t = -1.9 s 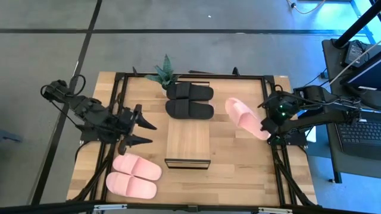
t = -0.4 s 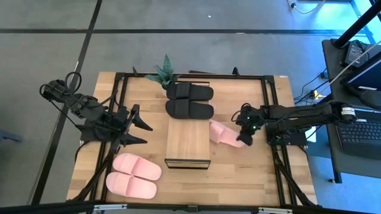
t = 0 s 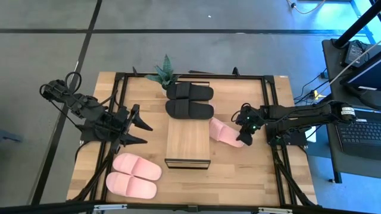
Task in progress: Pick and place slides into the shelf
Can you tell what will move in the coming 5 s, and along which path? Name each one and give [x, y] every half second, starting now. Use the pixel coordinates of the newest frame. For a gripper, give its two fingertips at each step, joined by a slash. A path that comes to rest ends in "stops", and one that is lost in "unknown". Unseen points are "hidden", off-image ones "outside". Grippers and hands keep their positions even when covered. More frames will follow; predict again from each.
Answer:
pink slide sandal: [224, 132] [225, 131] [224, 129] [224, 129] [224, 129] [224, 129] [224, 129] [219, 131] [211, 127] [202, 121] [194, 121]
robot's right gripper: [237, 139]/[238, 136] [240, 139]/[241, 135] [239, 132]/[241, 125] [238, 138]/[240, 130] [242, 133]/[250, 130] [240, 137]/[248, 136] [241, 138]/[247, 139] [241, 136]/[242, 136] [234, 125]/[234, 125] [223, 120]/[223, 120] [215, 121]/[215, 121]

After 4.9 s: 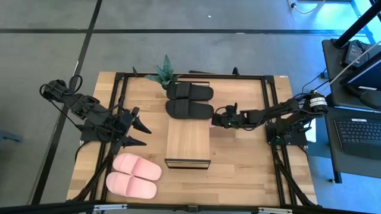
pink slide sandal: [137, 166] [137, 166] [137, 166] [137, 166] [137, 166] [137, 166] [137, 168] [136, 168] [135, 168] [135, 167] [146, 147]
robot's left gripper: [151, 134]/[147, 145] [151, 134]/[147, 145] [151, 134]/[147, 145] [152, 134]/[147, 144] [154, 137]/[155, 145] [129, 154]/[137, 160] [130, 161]/[138, 167] [128, 164]/[136, 169] [123, 166]/[128, 169] [124, 164]/[124, 165] [136, 146]/[136, 146]
robot's right gripper: [216, 121]/[216, 121] [214, 121]/[216, 122] [216, 121]/[221, 122] [228, 112]/[231, 110] [231, 98]/[234, 95] [231, 92]/[235, 90] [229, 92]/[233, 90] [228, 92]/[232, 90] [228, 92]/[232, 89] [228, 92]/[232, 90] [225, 94]/[228, 92]

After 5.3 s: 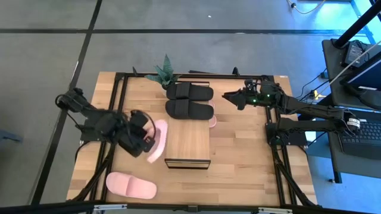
pink slide sandal: [155, 140] [168, 93] [194, 71] [193, 69] [194, 69] [195, 69] [195, 68] [195, 66] [196, 64] [223, 79] [237, 111]
robot's left gripper: [146, 133]/[146, 133] [159, 84]/[159, 84] [186, 62]/[186, 62] [184, 57]/[185, 57] [185, 57]/[185, 57] [187, 58]/[187, 58] [188, 60]/[188, 60] [186, 63]/[188, 66] [175, 71]/[182, 83] [166, 95]/[170, 107] [180, 115]/[178, 127]
robot's right gripper: [223, 96]/[224, 94] [226, 96]/[223, 93] [209, 93]/[210, 90] [193, 94]/[196, 90] [189, 94]/[191, 90] [189, 93]/[191, 90] [190, 91]/[191, 90] [189, 92]/[190, 91] [192, 89]/[192, 88] [230, 99]/[231, 97] [256, 123]/[257, 122]

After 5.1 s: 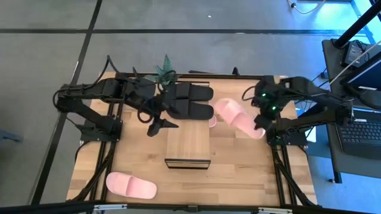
pink slide sandal: [239, 118] [234, 137] [230, 145] [225, 145] [221, 144] stops
robot's left gripper: [181, 115]/[178, 127] [167, 115]/[163, 126] [161, 115]/[158, 124] [160, 113]/[157, 123] [160, 113]/[157, 123] [160, 113]/[157, 123] [160, 113]/[157, 123] [160, 114]/[157, 123] [160, 114]/[157, 123] stops
robot's right gripper: [256, 128]/[256, 127] [249, 145]/[249, 144] [243, 150]/[243, 149] [240, 152]/[240, 151] [234, 151]/[235, 149] [234, 150]/[235, 148] [233, 151]/[235, 146] [241, 142]/[247, 137] [239, 144]/[247, 142] [244, 154]/[254, 155] [240, 154]/[249, 156]

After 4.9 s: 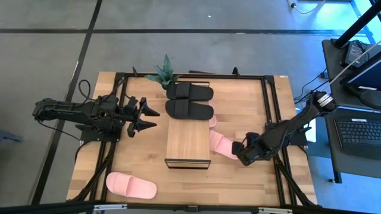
pink slide sandal: [220, 144] [220, 144] [219, 145] [218, 146] [213, 143] [204, 138] [197, 137] [193, 137] stops
robot's right gripper: [241, 154]/[249, 156] [237, 152]/[244, 154] [236, 154]/[240, 155] [239, 153]/[239, 153] [233, 147]/[234, 147] [223, 138]/[224, 138] [217, 138]/[217, 138] [213, 139]/[213, 139] [212, 138]/[215, 139] [217, 135]/[222, 136] [228, 125]/[231, 122]

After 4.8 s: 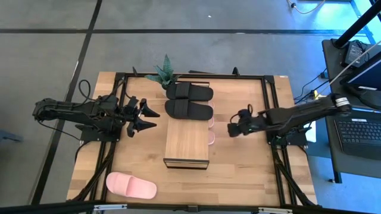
pink slide sandal: [131, 185] [131, 185] [131, 185] [131, 185] [131, 185] [131, 185] [137, 184] [144, 182] [155, 160] [172, 105] [188, 75]
robot's left gripper: [160, 117]/[157, 125] [158, 115]/[159, 123] [133, 141]/[140, 148] [121, 172]/[132, 177] [121, 184]/[131, 186] [120, 184]/[127, 187] [124, 184]/[125, 184] [128, 187]/[128, 187] [159, 161]/[159, 161] [178, 98]/[178, 98] [181, 63]/[181, 63]
robot's right gripper: [229, 132]/[234, 131] [228, 115]/[231, 112] [228, 105]/[232, 102] [226, 90]/[230, 86] [225, 87]/[230, 83] [223, 89]/[227, 85] [223, 89]/[227, 85] [223, 89]/[227, 85] [223, 89]/[227, 85] [220, 89]/[224, 86] [215, 92]/[216, 88]

